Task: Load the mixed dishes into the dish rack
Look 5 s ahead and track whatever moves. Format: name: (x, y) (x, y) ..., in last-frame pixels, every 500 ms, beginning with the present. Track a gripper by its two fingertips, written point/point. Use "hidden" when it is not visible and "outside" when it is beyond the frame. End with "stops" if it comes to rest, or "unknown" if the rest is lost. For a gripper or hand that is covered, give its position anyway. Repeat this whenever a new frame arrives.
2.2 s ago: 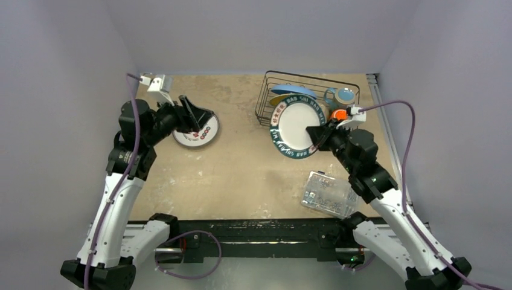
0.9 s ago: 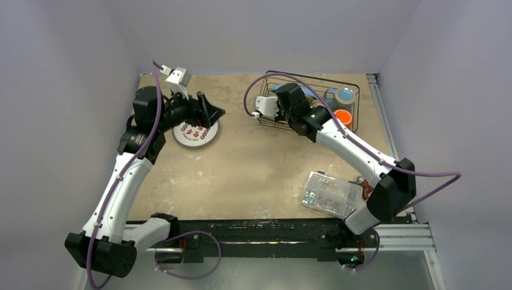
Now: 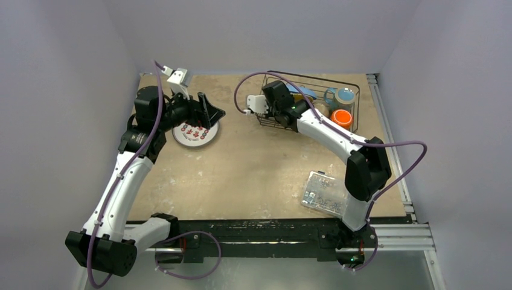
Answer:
white plate with red characters: (195, 127) (195, 127) (195, 127) (195, 127) (195, 127) (195, 122) (193, 106) (203, 69) (262, 94) (290, 124) (294, 139)
robot's left gripper: (208, 106)/(224, 111) (208, 107)/(225, 112) (210, 107)/(226, 112) (197, 111)/(217, 106) (186, 152)/(195, 132) (193, 146)/(195, 132) (194, 137)/(194, 137) (199, 90)/(199, 90) (251, 112)/(251, 112) (272, 131)/(272, 131) (270, 136)/(272, 138)
robot's right gripper: (286, 103)/(287, 100) (291, 97)/(297, 83) (292, 98)/(314, 85) (279, 148)/(297, 145) (282, 147)/(300, 146) (284, 146)/(301, 146) (288, 145)/(306, 146) (287, 144)/(305, 146) (278, 141)/(289, 133) (304, 138)/(314, 135) (305, 139)/(305, 139)

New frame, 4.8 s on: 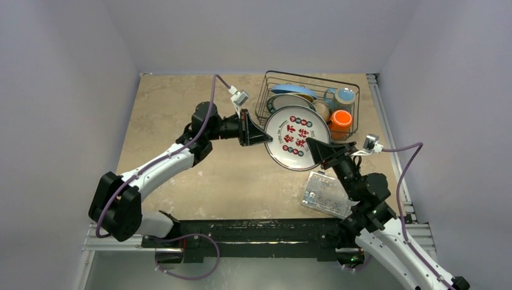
white plate with red characters: (298, 139) (294, 136) (296, 130) (298, 124) (294, 117) (291, 116) stops
robot's left gripper: (272, 138)/(272, 138) (239, 119)/(253, 122) (212, 118)/(229, 118) stops
robot's right gripper: (306, 139)/(311, 137) (313, 144)/(313, 145) (340, 138)/(340, 138) (309, 113)/(310, 112) (289, 104)/(289, 103) (288, 101)/(288, 100) (284, 102)/(285, 101) (282, 109)/(284, 100) (282, 111)/(290, 88) (298, 93)/(315, 76) (317, 88)/(345, 89)

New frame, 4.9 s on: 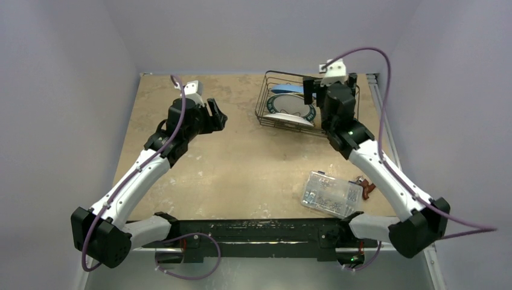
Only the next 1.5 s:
robot's left gripper: (212, 119)/(226, 117) (209, 111)/(223, 112) (179, 110)/(196, 117) (134, 132)/(154, 139)
robot's right gripper: (311, 85)/(339, 83) (333, 115)/(359, 118) (368, 130)/(392, 132) (387, 138)/(409, 139)

